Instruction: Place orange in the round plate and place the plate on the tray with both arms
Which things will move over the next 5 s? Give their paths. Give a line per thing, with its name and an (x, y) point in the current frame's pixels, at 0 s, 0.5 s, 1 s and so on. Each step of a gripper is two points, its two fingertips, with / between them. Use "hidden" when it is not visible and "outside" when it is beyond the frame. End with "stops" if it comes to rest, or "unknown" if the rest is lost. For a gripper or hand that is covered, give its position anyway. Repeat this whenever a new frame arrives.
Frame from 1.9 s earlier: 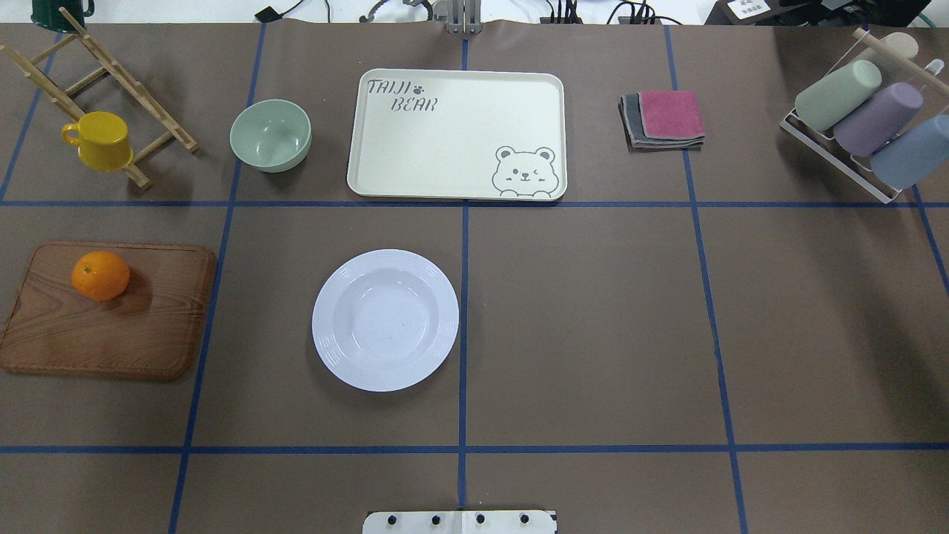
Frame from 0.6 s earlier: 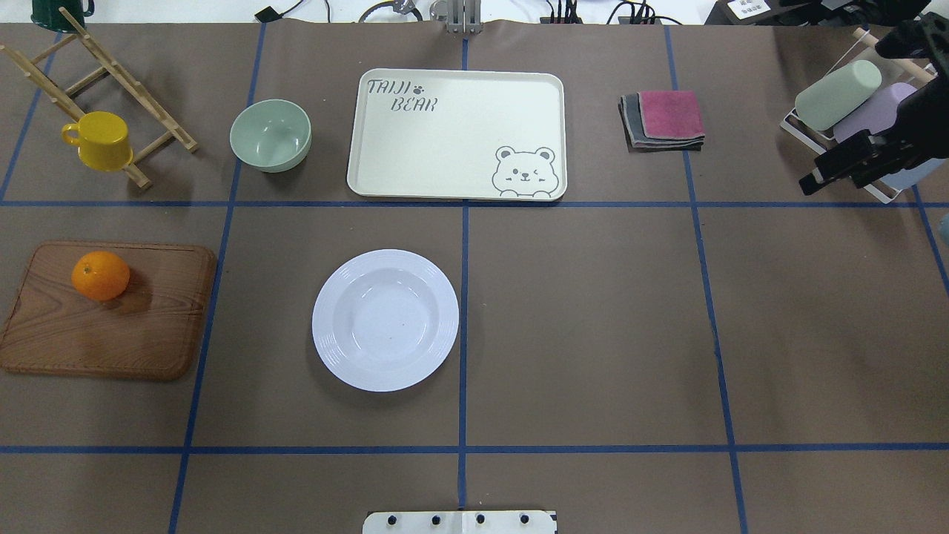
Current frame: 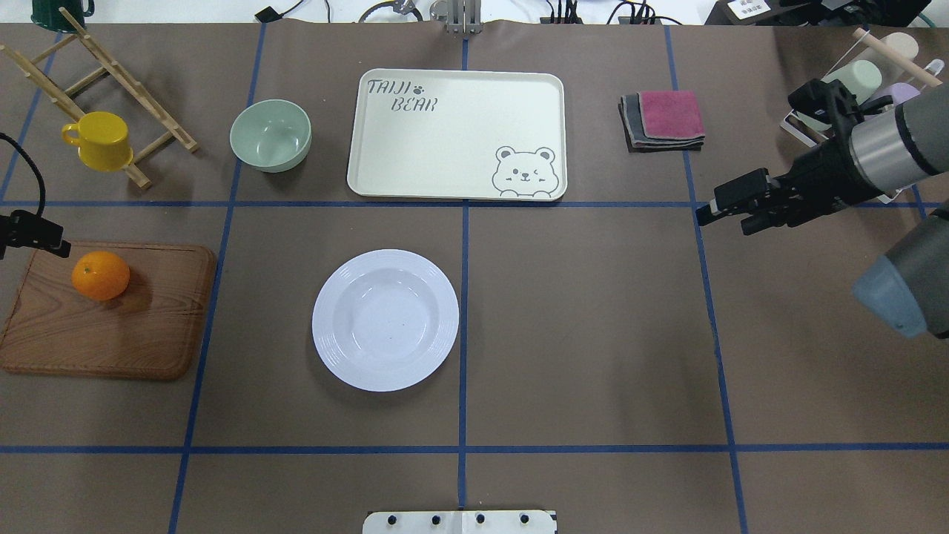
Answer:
orange: (101, 276) (101, 276) (101, 276) (101, 276) (103, 276) (110, 275) (161, 264) (236, 251) (310, 274) (337, 292) (369, 306)
robot's left gripper: (1, 252)/(61, 251) (35, 247)/(94, 246) (60, 252)/(118, 249) (66, 257)/(122, 255) (76, 268)/(132, 265) (85, 274)/(137, 270) (110, 266)/(154, 260) (213, 254)/(258, 242) (291, 278)/(338, 266) (327, 304)/(373, 292) (327, 306)/(382, 291)
robot's right gripper: (694, 222)/(736, 231) (620, 258)/(660, 271) (608, 269)/(647, 282) (598, 276)/(638, 288) (595, 278)/(635, 289) (575, 275)/(616, 286) (542, 283)/(583, 292) (478, 289)/(519, 298) (458, 288)/(495, 300) (447, 296)/(485, 307) (438, 303)/(476, 314)

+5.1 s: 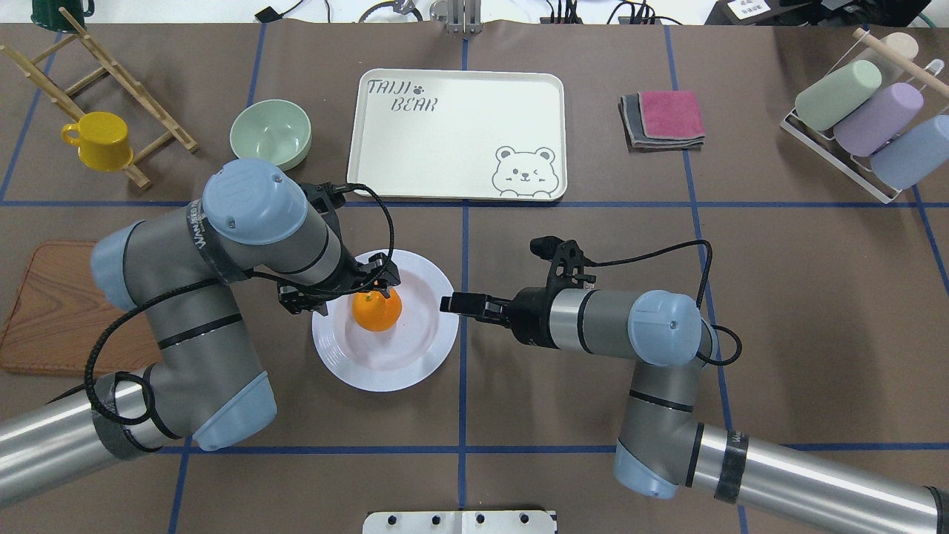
orange: (377, 307) (381, 314) (378, 313) (360, 311) (336, 305) (335, 236) (379, 145) (406, 115) (433, 112) (442, 120) (447, 124)
white round plate: (385, 319) (384, 319) (381, 319) (369, 316) (354, 308) (356, 245) (395, 155) (420, 125) (444, 122) (452, 133) (456, 140)
robot's left gripper: (325, 305)/(381, 290) (284, 284)/(343, 271) (226, 253)/(286, 241) (185, 232)/(245, 223) (158, 220)/(219, 211) (115, 200)/(176, 197) (76, 183)/(137, 186) (69, 180)/(130, 184) stops
robot's right gripper: (436, 304)/(474, 316) (424, 312)/(461, 325) (410, 317)/(445, 329) (408, 316)/(414, 318) (394, 303)/(395, 304) (398, 253)/(400, 255) (439, 171)/(440, 173) (449, 141)/(449, 143) (469, 144)/(470, 146) (474, 165)/(475, 167) (468, 161)/(480, 182)

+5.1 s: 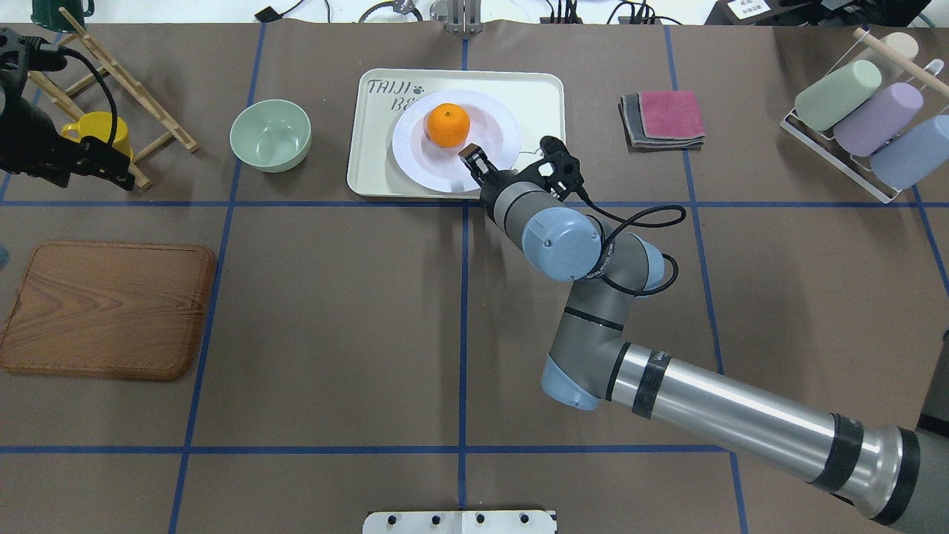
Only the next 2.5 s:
robot's left gripper: (67, 180)/(128, 184) (56, 176)/(116, 185) outside/(51, 191) outside outside outside
robot's right gripper: (466, 160)/(486, 187) (499, 177)/(549, 197) (600, 142)/(654, 148) (736, 126)/(791, 124) (923, 143)/outside outside

